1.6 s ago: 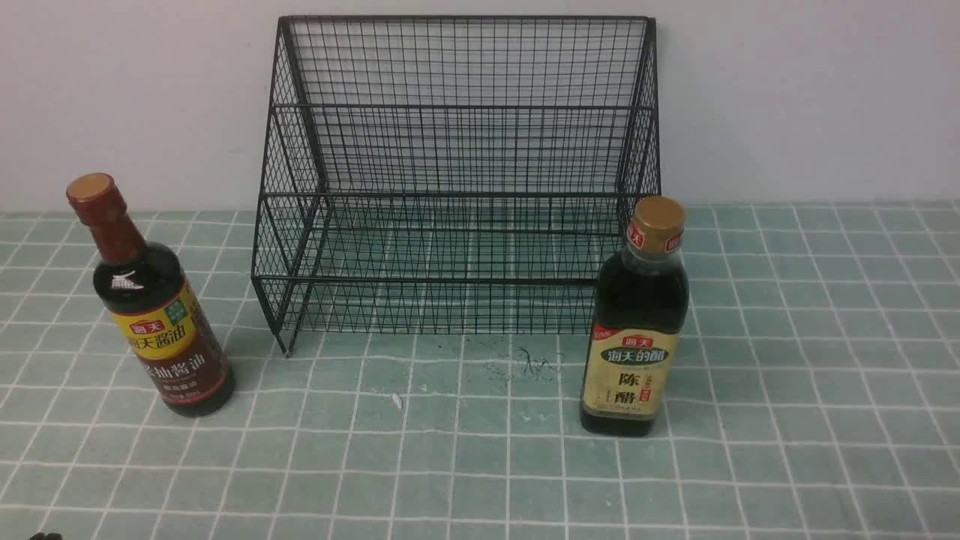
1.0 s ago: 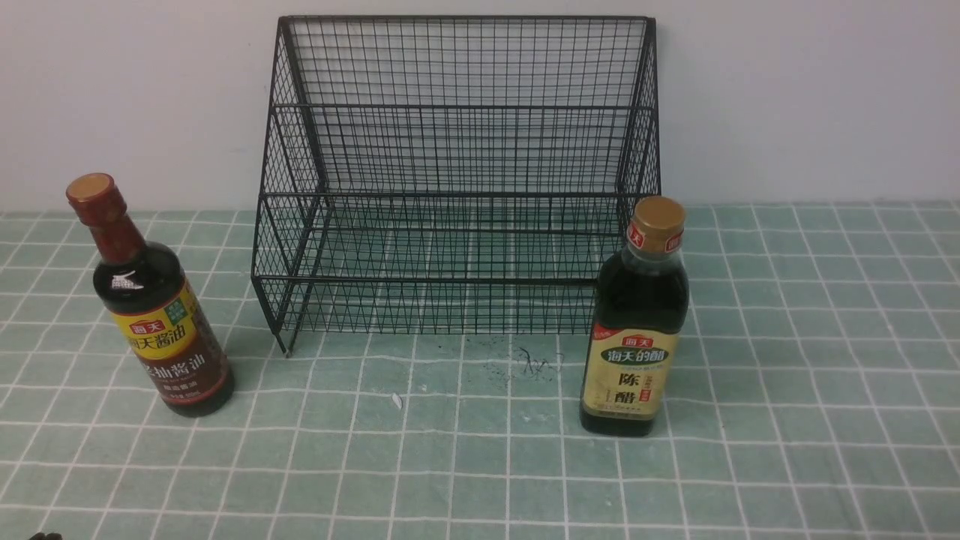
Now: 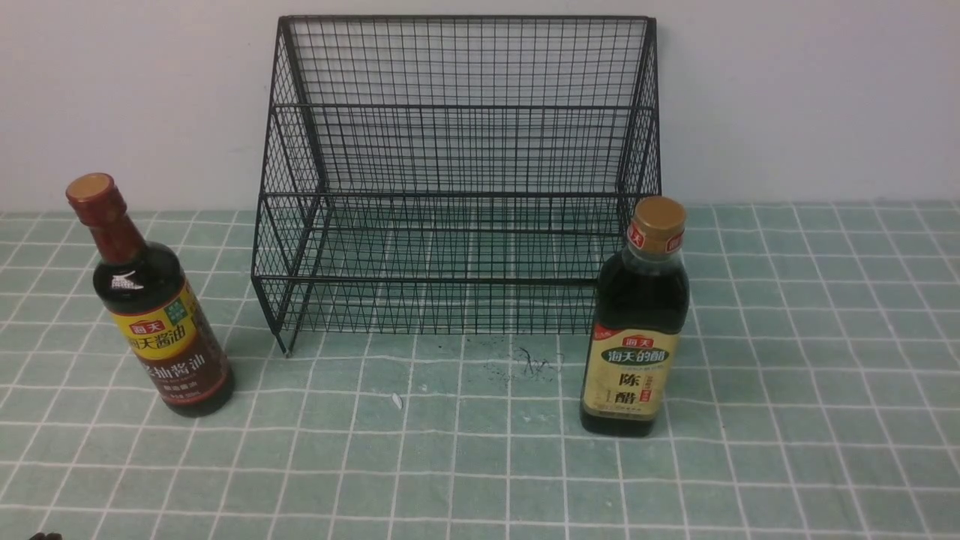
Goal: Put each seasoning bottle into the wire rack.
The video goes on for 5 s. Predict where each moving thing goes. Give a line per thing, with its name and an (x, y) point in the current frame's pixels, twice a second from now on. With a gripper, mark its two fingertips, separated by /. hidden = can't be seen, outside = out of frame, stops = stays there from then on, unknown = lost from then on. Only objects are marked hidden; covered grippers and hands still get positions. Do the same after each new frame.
vinegar bottle with gold cap: (636, 322) (636, 322) (636, 322) (636, 322) (636, 322) (632, 289) (620, 204) (609, 120) (589, 176) (591, 206) (603, 202)
right gripper: outside outside outside (715, 171)/(724, 139) (623, 230)/(644, 200) (619, 211)/(636, 188) (604, 109)/(621, 94) (588, 8)/(606, 0) (558, 81)/(570, 55) (565, 104)/(574, 76) (594, 35)/(591, 8)

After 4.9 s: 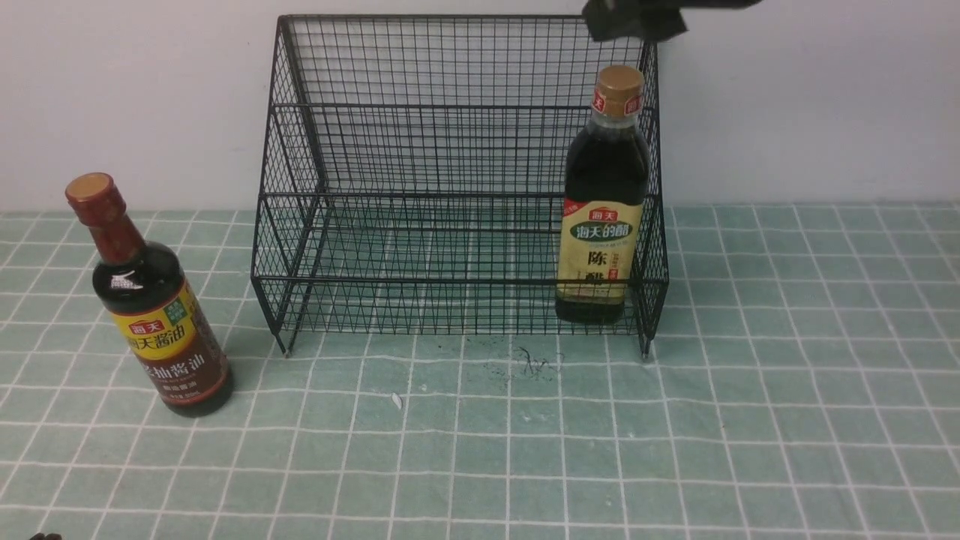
left gripper: outside outside outside outside outside outside outside outside (24, 442)/(52, 439) (16, 318)/(63, 309) (9, 193)/(74, 179)

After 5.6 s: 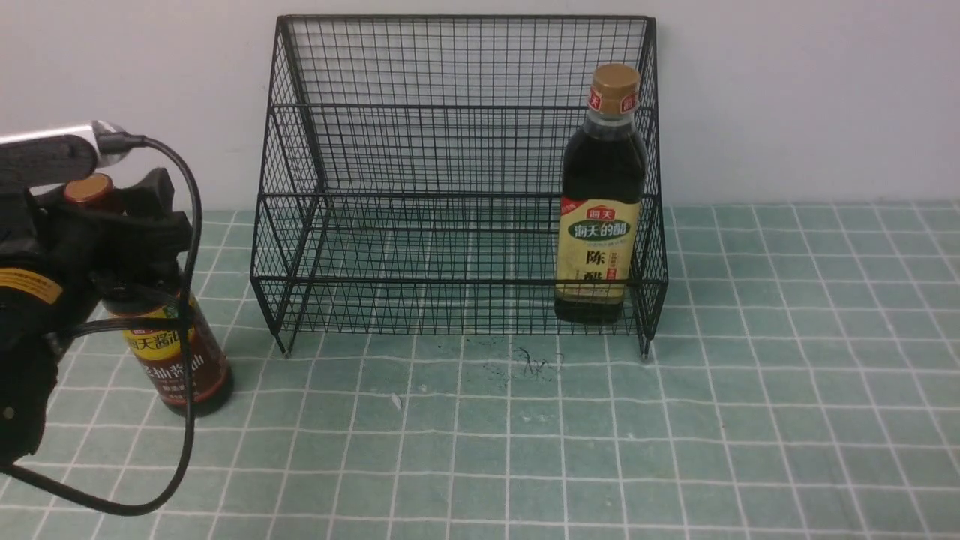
soy sauce bottle with red neck: (156, 306) (163, 295) (156, 64) (277, 73) (317, 99) (324, 130) (330, 162) stops
left gripper: (72, 189)/(161, 175) (102, 183)/(162, 177) outside outside outside outside (291, 45)/(342, 45) outside outside outside outside

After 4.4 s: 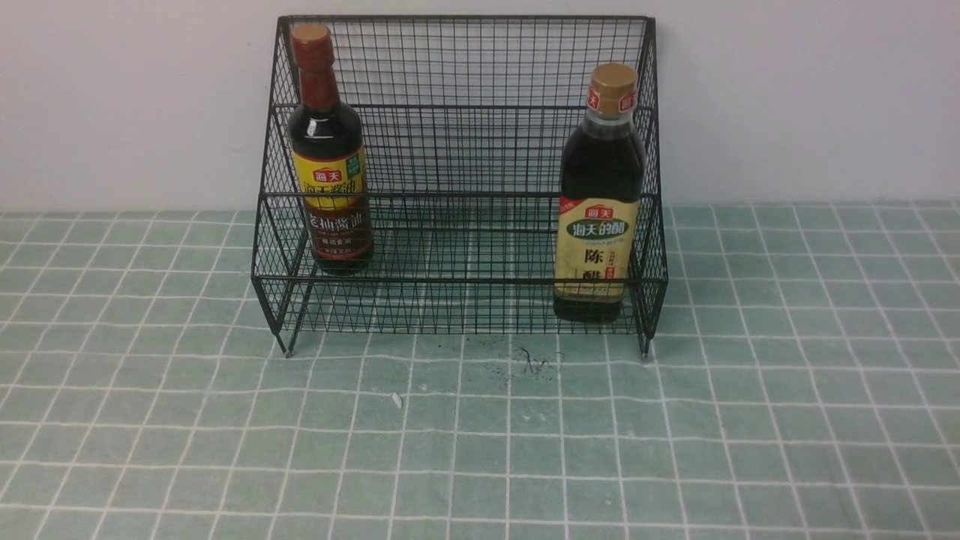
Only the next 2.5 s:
left gripper: outside outside (3, 510)/(21, 511) (36, 531)/(53, 531) stops

